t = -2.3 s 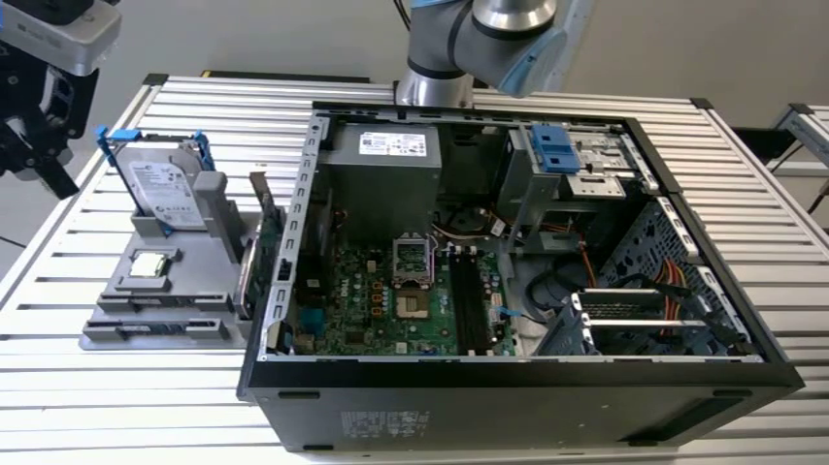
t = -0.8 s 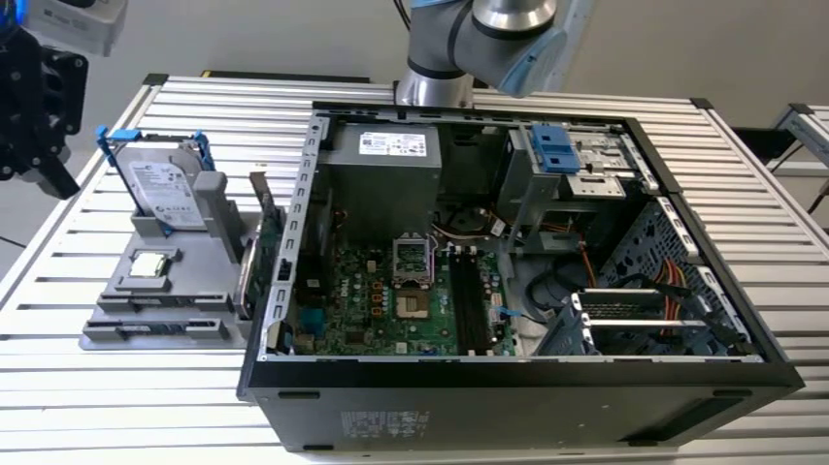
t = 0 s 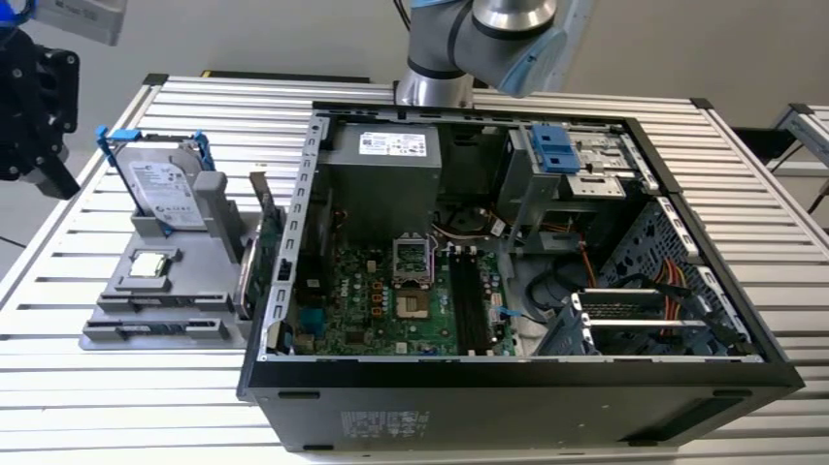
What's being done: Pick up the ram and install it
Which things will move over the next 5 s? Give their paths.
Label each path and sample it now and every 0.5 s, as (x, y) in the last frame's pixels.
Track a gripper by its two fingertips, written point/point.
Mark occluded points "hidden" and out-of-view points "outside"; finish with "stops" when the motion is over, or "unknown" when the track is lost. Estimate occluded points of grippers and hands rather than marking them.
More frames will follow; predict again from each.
gripper: (63, 192)/(63, 192) (63, 193)/(63, 193) (64, 193)/(64, 193) (64, 194)/(64, 194) (64, 194)/(64, 194) (64, 194)/(64, 194) (75, 146)/(32, 225) (75, 146)/(32, 225) (75, 146)/(32, 225) (81, 150)/(38, 229) (85, 153)/(40, 231)

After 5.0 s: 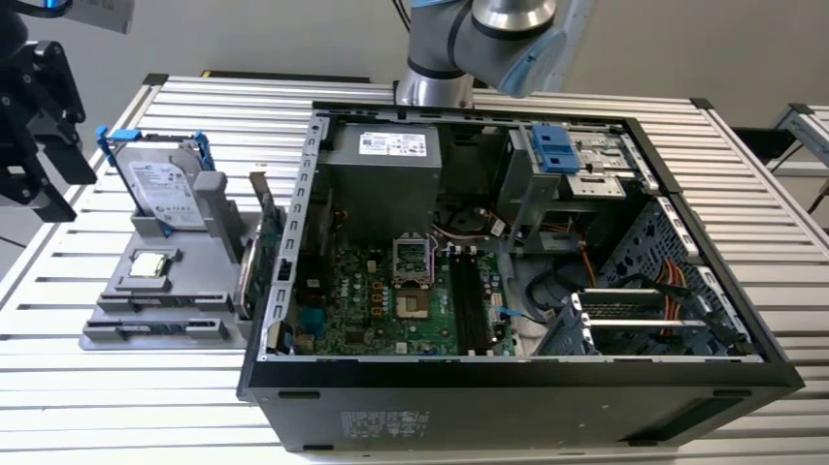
gripper: (85, 153)/(40, 231) (87, 154)/(40, 232) (88, 154)/(41, 232) (88, 157)/(41, 235) (92, 165)/(45, 242) (95, 171)/(49, 248) (97, 174)/(52, 250) (99, 177)/(55, 254) (103, 182)/(59, 258) (106, 187)/(61, 263) (110, 192)/(65, 267)

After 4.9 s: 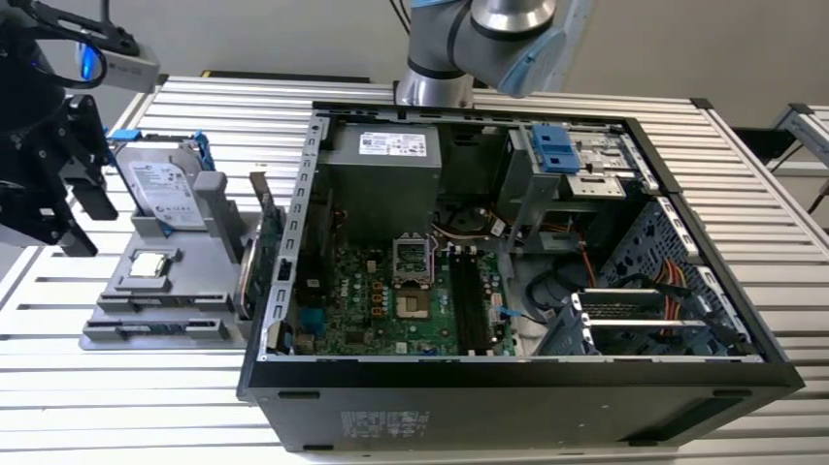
gripper: (109, 191)/(64, 266) (112, 195)/(68, 271) (114, 199)/(71, 274) (118, 204)/(75, 279) (122, 210)/(81, 285) (125, 215)/(85, 289) (129, 220)/(90, 294) (133, 226)/(95, 300) (136, 233)/(100, 306) (139, 239)/(104, 312) (141, 246)/(107, 320)

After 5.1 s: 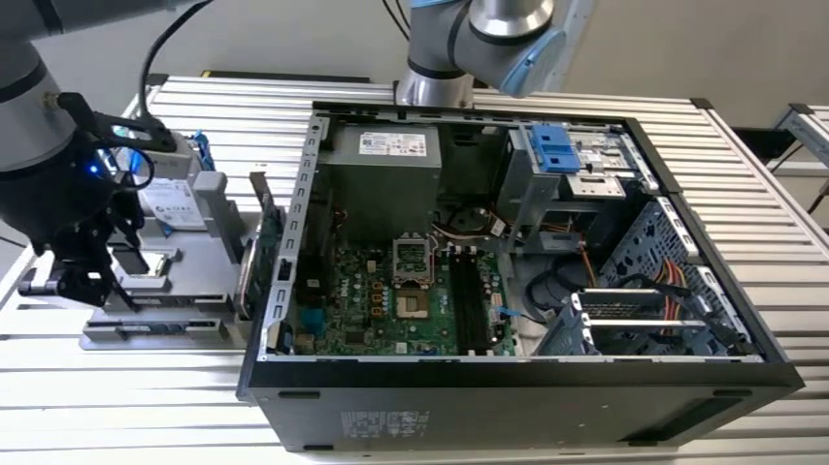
gripper: (142, 247)/(107, 321) (145, 253)/(112, 326) (149, 258)/(115, 331) (152, 262)/(119, 334) (154, 265)/(122, 337) (156, 269)/(125, 340) (158, 271)/(127, 342) (159, 274)/(129, 344) (161, 275)/(130, 346) stops

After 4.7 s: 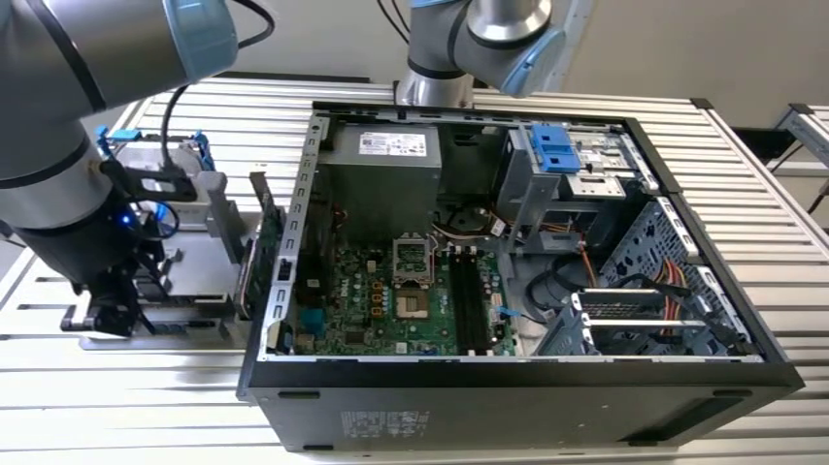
gripper: (162, 278)/(133, 349) (163, 280)/(135, 350) (163, 281)/(136, 351) (165, 283)/(138, 352) (166, 284)/(139, 353) (165, 285)/(138, 354) (165, 286)/(139, 355) (165, 287)/(139, 356) (165, 287)/(140, 356) (159, 321)/(156, 329) (158, 326)/(158, 326)

